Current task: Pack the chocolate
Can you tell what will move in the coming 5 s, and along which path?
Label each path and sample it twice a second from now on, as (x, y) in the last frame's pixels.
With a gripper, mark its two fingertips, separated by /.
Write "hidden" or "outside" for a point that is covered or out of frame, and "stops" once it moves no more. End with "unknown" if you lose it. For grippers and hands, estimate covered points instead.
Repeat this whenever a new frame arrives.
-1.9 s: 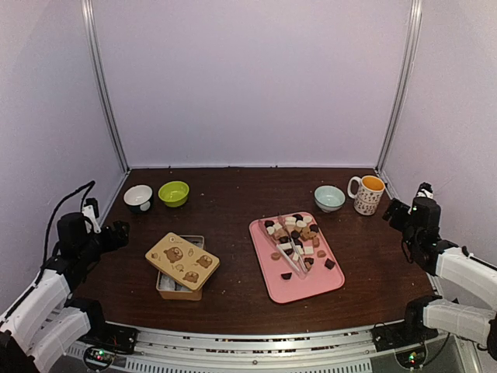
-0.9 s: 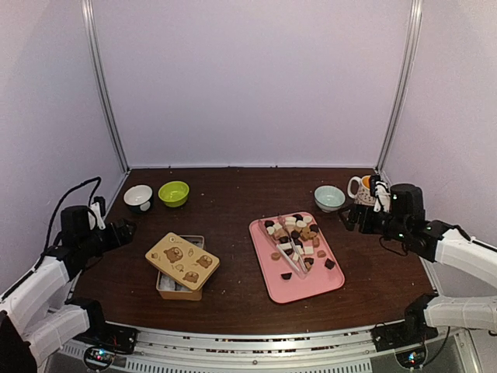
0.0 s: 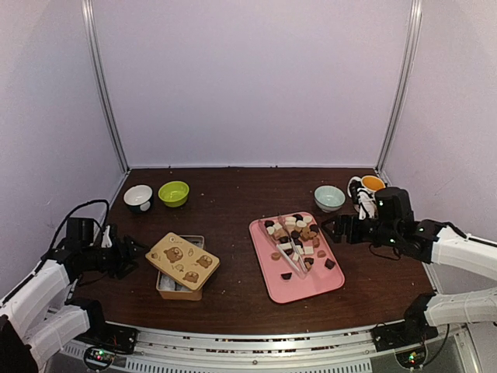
tan tin lid with bear pictures: (182, 260) (182, 260) (182, 260) (181, 252) (174, 234) (152, 204) (114, 210) (104, 231) (118, 238) (132, 250) (133, 251)
robot's left gripper: (138, 263)/(149, 248) (146, 268)/(153, 255) (152, 260)/(155, 252) (149, 237)/(150, 235) (145, 214)/(145, 212) (124, 179)/(125, 177) (95, 182)/(98, 181) (108, 203)/(111, 204) (134, 218)/(136, 219) (151, 228)/(162, 234) (147, 237)/(162, 241)
robot's right gripper: (322, 225)/(346, 223) (324, 222)/(348, 220) (326, 216)/(350, 215) (325, 214)/(349, 213) (324, 215)/(348, 214) (325, 213)/(349, 212) (326, 211)/(350, 210) (326, 211)/(350, 209) (328, 210)/(352, 208) (329, 211)/(353, 209) (326, 215)/(351, 213)

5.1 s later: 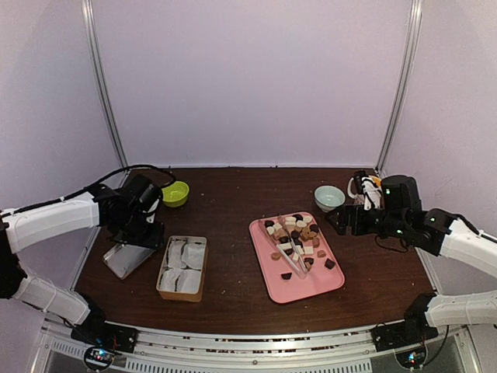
tan tin box with paper liners: (182, 269) (182, 269) (195, 260) (209, 255) (219, 253) stops
metal tongs with white handle: (286, 248) (286, 248) (286, 248) (286, 248) (286, 248) (286, 248) (286, 248) (286, 248) (287, 243) (292, 230) (293, 225)
robot's left gripper: (149, 241)/(164, 243) (162, 266)/(169, 266) (175, 262)/(176, 262) (199, 250)/(201, 250) (196, 242)/(208, 240) (180, 232)/(192, 231) (167, 218)/(179, 217) (165, 219)/(178, 218) (164, 220)/(177, 220) (173, 225)/(186, 225) (203, 217)/(214, 216)
robot's right gripper: (326, 216)/(350, 214) (324, 218)/(349, 216) (322, 221)/(347, 218) (307, 236)/(331, 232) (281, 252)/(305, 243) (277, 257)/(299, 248) (277, 258)/(296, 250) (280, 259)/(296, 252) (285, 253)/(298, 247) (292, 242)/(305, 236) (296, 237)/(304, 234)

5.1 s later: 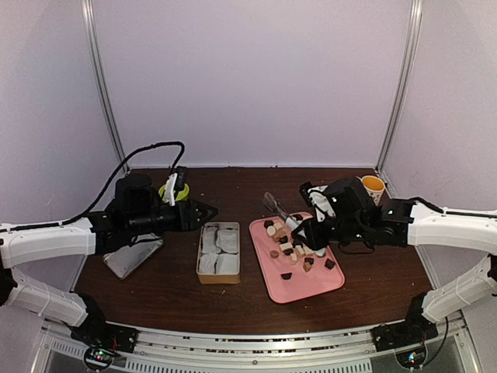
metal tongs with white handle: (294, 224) (282, 216) (276, 216) (274, 218) (272, 223) (271, 225) (270, 225) (269, 226) (268, 228) (269, 228) (274, 225)
robot's left gripper: (208, 213)/(217, 211) (226, 196)/(232, 194) (229, 189)/(238, 181) (226, 205)/(240, 183) (234, 210)/(244, 185) (237, 209)/(245, 189) (238, 206)/(243, 193) (237, 207)/(243, 194) (238, 207)/(244, 195) (239, 207)/(245, 195) (239, 206)/(246, 189)
robot's right gripper: (295, 233)/(302, 230) (284, 226)/(289, 225) (280, 229)/(284, 227) (280, 231)/(284, 228) (279, 234)/(284, 230) (275, 237)/(280, 232) (272, 235)/(279, 229) (263, 234)/(280, 223) (263, 236)/(278, 226) (265, 239)/(276, 231) (269, 236)/(274, 232)

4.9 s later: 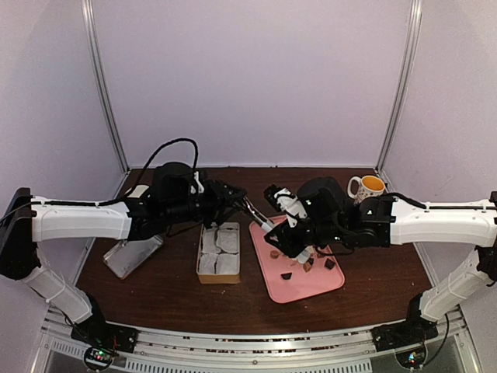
tan tin box with paper liners: (219, 253) (219, 253) (219, 253) (219, 253) (219, 253) (220, 253) (226, 253) (230, 253) stops
metal tongs with white handle: (269, 228) (288, 217) (316, 230) (324, 256) (325, 266) (325, 271) (324, 273) (321, 275) (318, 276) (311, 268) (301, 247)
white chocolate cube: (294, 257) (294, 257) (294, 257) (294, 257) (294, 257) (294, 257) (294, 257) (294, 257) (293, 257) (288, 250) (271, 227)
robot's left gripper: (239, 206)/(245, 192) (228, 204)/(240, 183) (179, 180)/(205, 175) (162, 180)/(190, 184) (160, 219)/(185, 221) (166, 246)/(190, 248) (182, 252)/(206, 255) (174, 230)/(201, 233) (156, 203)/(186, 208) (159, 193)/(188, 198) (160, 194)/(189, 201)
robot's right gripper: (267, 237)/(273, 233) (284, 225)/(290, 222) (314, 239)/(321, 235) (321, 267)/(331, 262) (322, 276)/(333, 270) (323, 281)/(334, 276) (321, 284)/(333, 278) (318, 286)/(330, 280) (316, 285)/(327, 280) (314, 281)/(322, 277) (297, 256)/(304, 253)

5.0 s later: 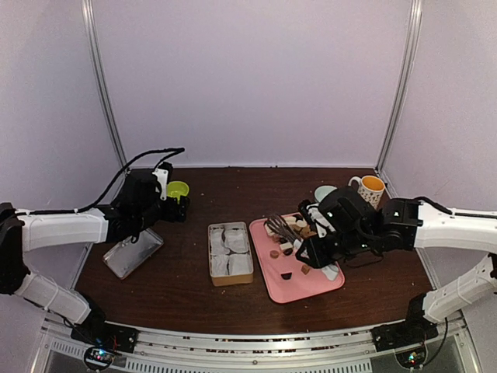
metal tongs with white handle: (301, 246) (257, 243) (241, 246) (239, 247) (246, 243) (265, 241) (292, 261) (297, 271) (296, 273) (297, 263) (284, 240)
white chocolate cube: (271, 227) (228, 223) (219, 228) (219, 231) (221, 237) stops
round light brown chocolate: (274, 254) hidden hidden hidden hidden hidden (274, 254) (274, 254) (275, 253) (278, 242) (260, 212)
robot's right gripper: (297, 256)/(304, 253) (253, 252)/(260, 250) (236, 254)/(243, 253) (235, 256)/(242, 255) (233, 254)/(242, 252) (258, 246)/(268, 243) (291, 277)/(301, 273) (293, 283)/(304, 278) (293, 282)/(303, 277) (294, 273)/(302, 270) (278, 250)/(286, 247)

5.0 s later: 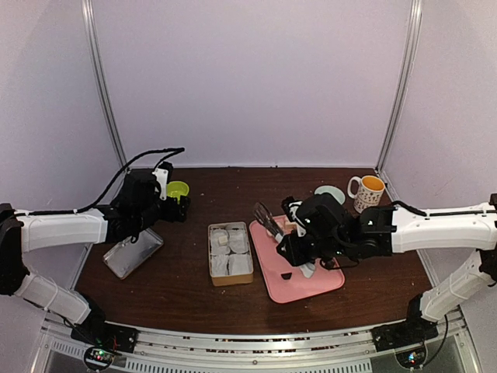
metal tongs with white handle: (283, 240) (268, 248) (261, 249) (261, 248) (262, 247) (262, 246) (275, 243) (304, 261) (314, 276) (315, 284) (316, 289)
round light brown chocolate: (260, 212) (245, 224) (239, 227) (240, 226) (241, 232) (241, 244) stops
robot's right gripper: (278, 250)/(286, 247) (264, 257)/(271, 254) (255, 258)/(263, 255) (259, 258)/(267, 255) (257, 255)/(266, 251) (258, 256)/(268, 252) (268, 251)/(278, 247) (301, 273)/(311, 268) (311, 288)/(323, 281) (313, 297)/(324, 289) (312, 297)/(321, 291)

